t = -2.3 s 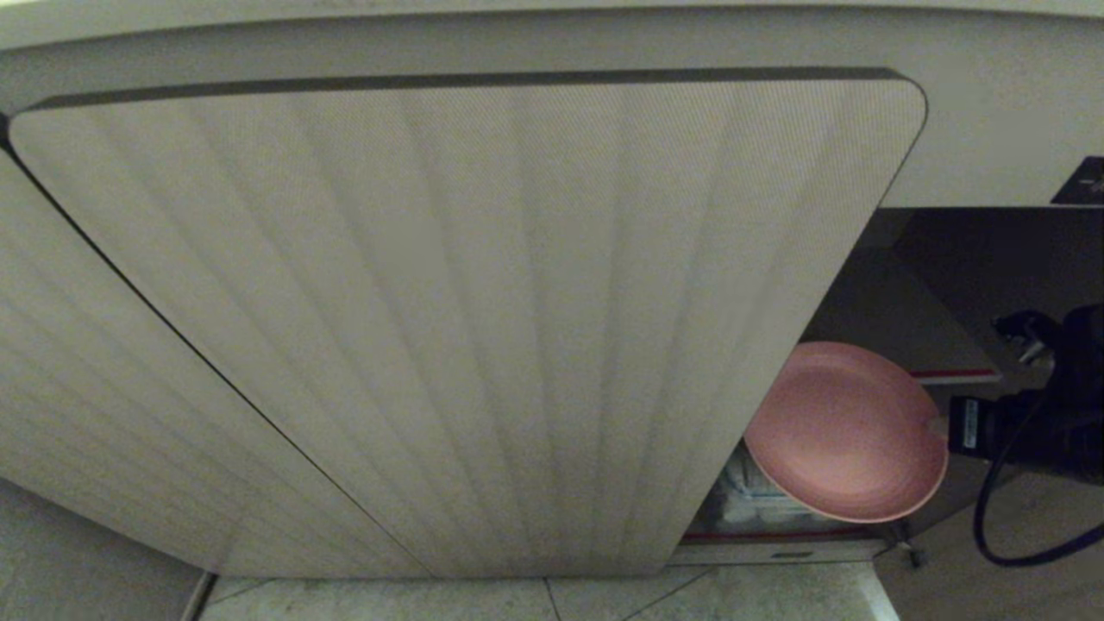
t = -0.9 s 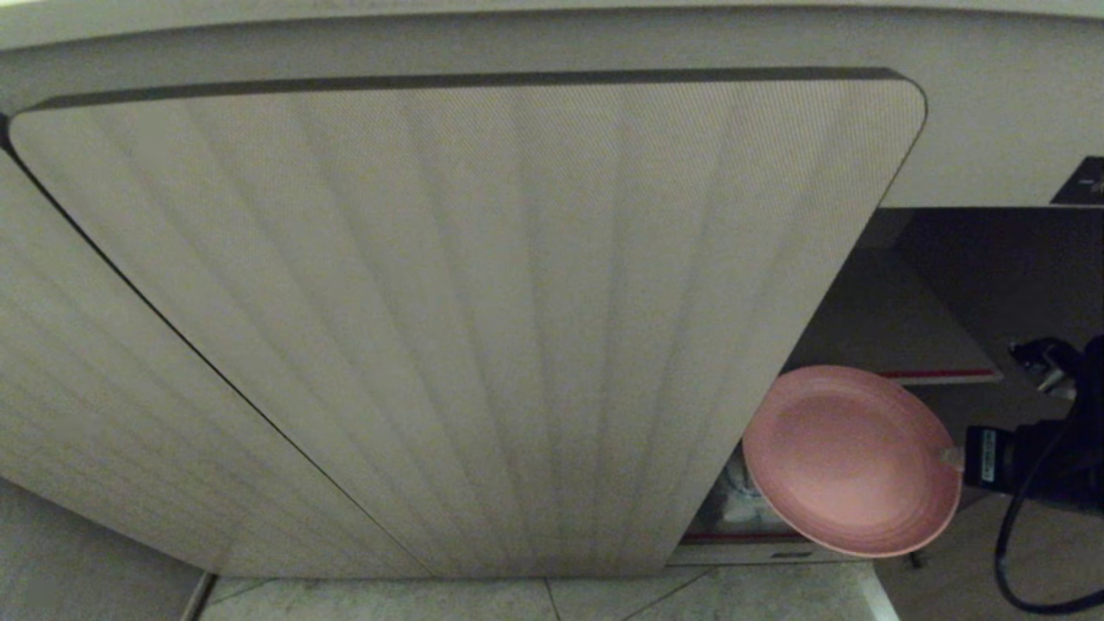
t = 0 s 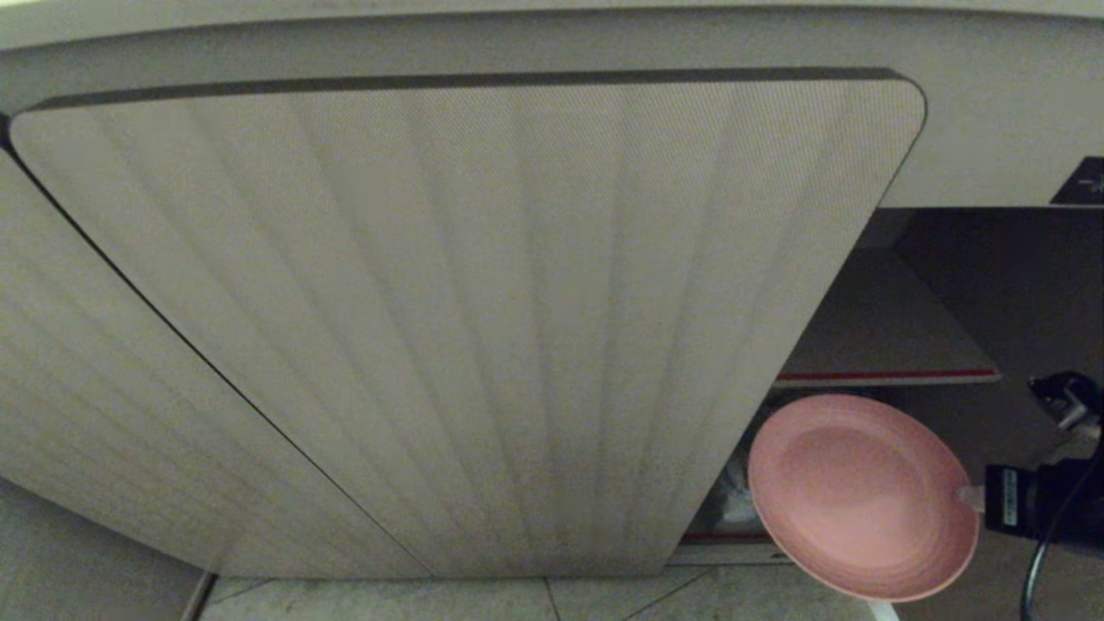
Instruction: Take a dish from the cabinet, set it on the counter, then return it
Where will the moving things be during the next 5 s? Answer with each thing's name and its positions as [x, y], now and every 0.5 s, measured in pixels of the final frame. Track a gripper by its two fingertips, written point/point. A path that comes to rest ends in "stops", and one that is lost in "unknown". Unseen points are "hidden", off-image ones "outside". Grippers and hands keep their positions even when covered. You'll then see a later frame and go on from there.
pink plate: [864, 499] [873, 523] [885, 570] [891, 597] [889, 608] [880, 616] [871, 619] stops
robot's right gripper: [964, 495]/[970, 496] [978, 524]/[984, 526] [994, 573]/[1000, 574] [1005, 613]/[1012, 614] outside outside outside outside outside outside outside

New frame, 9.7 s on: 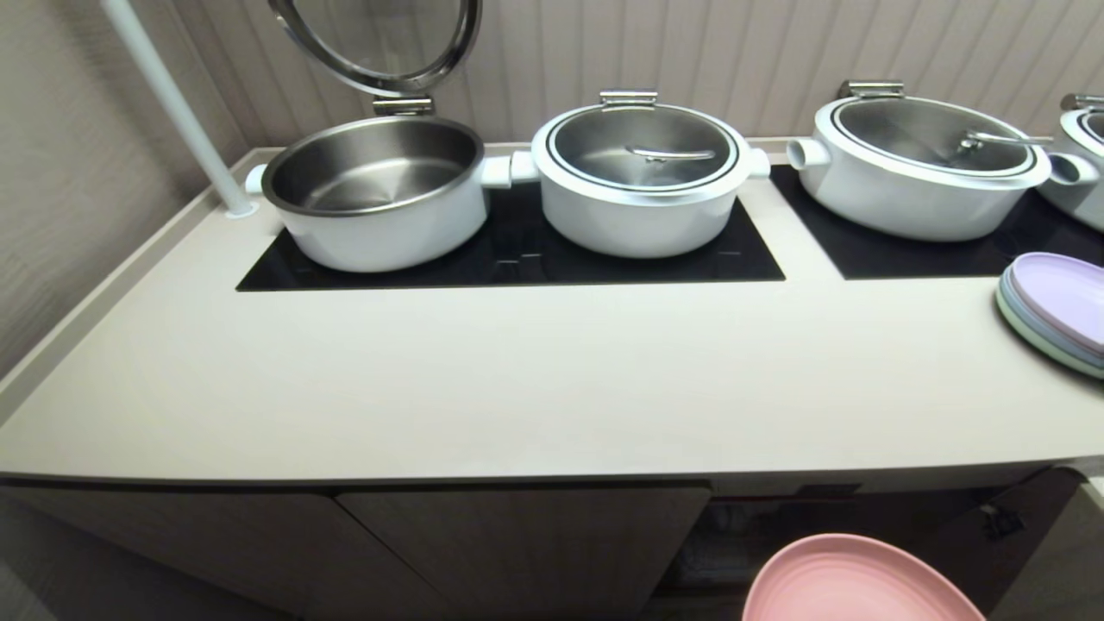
pink plate: [871, 619] [871, 619] [871, 619] [871, 619] [871, 619] [874, 619] [876, 619] [871, 582] [858, 538] [838, 489] [812, 442]
robot's right gripper: outside outside outside outside outside outside outside [999, 611]/[1004, 612] [974, 552]/[979, 554] [940, 490]/[945, 492] [903, 447]/[907, 449]

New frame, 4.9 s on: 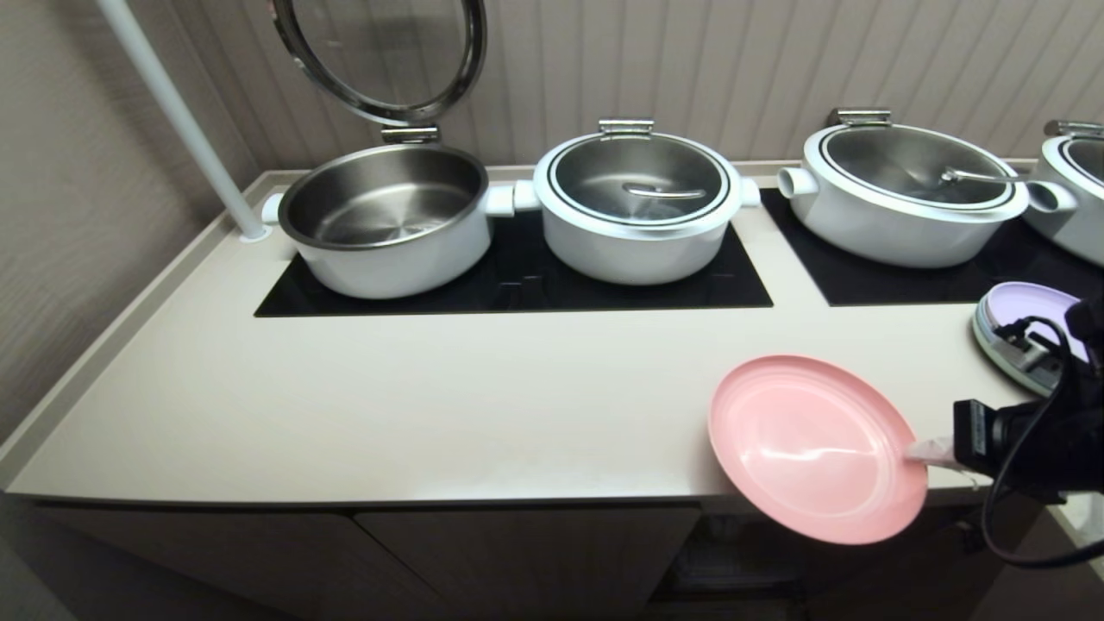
pink plate: [818, 450] [800, 420] [793, 401] [791, 396] [791, 389] stops
robot's right gripper: [911, 455]/[916, 457] [885, 426]/[889, 428] [877, 416]/[881, 419] [869, 410]/[873, 412] [869, 409]/[873, 411] [869, 410]/[873, 412] [869, 408]/[874, 410] [868, 402]/[872, 404] [865, 401]/[876, 408] [847, 391]/[896, 418] [839, 385]/[903, 419]

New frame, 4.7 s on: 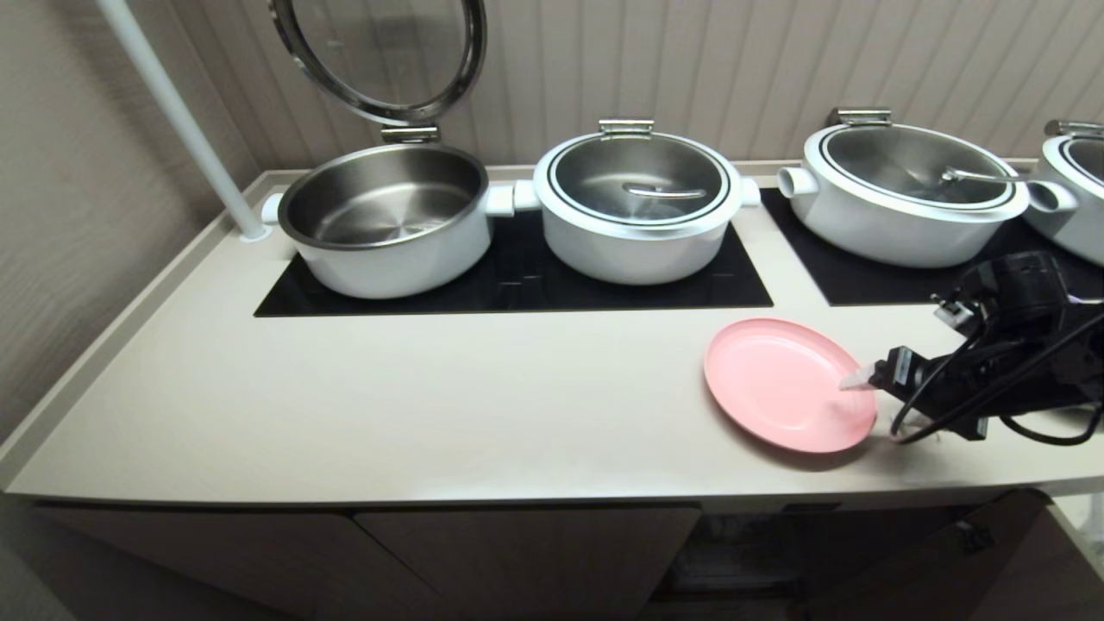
robot's right gripper: [844, 389]/[899, 419] [838, 382]/[904, 418] [832, 368]/[901, 404] [832, 358]/[904, 393] [835, 340]/[908, 366] [845, 299]/[923, 304] [870, 287]/[924, 284] [910, 322]/[913, 321] [946, 395]/[949, 395] [991, 488]/[995, 487] [1056, 606]/[1060, 605]

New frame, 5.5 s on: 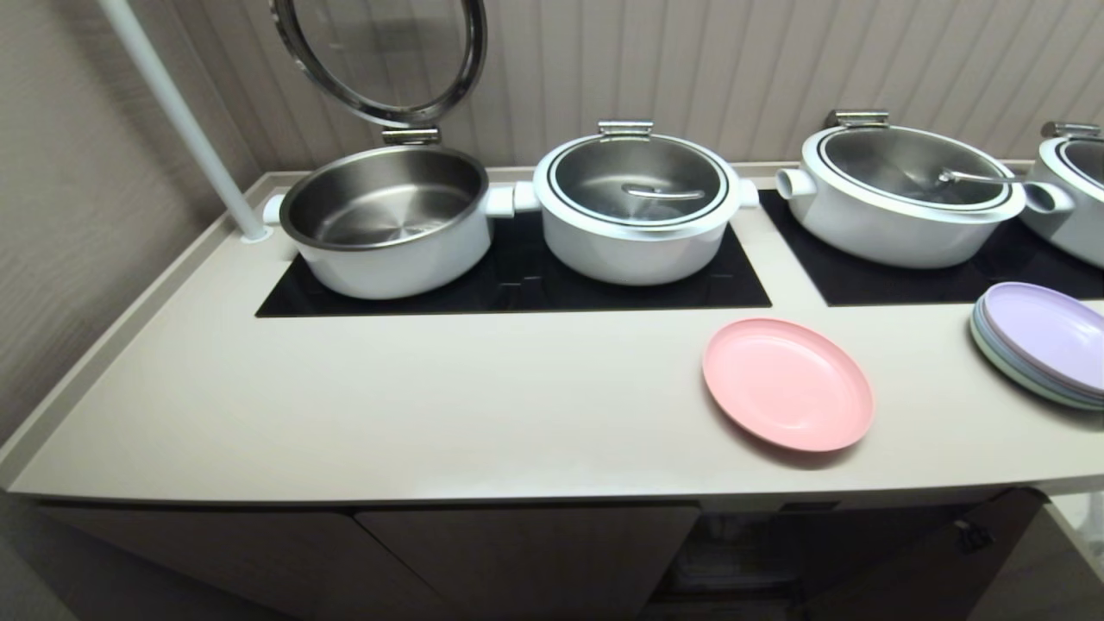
robot's right gripper: outside outside outside outside outside outside outside outside outside outside [1063, 336]/[1068, 336]

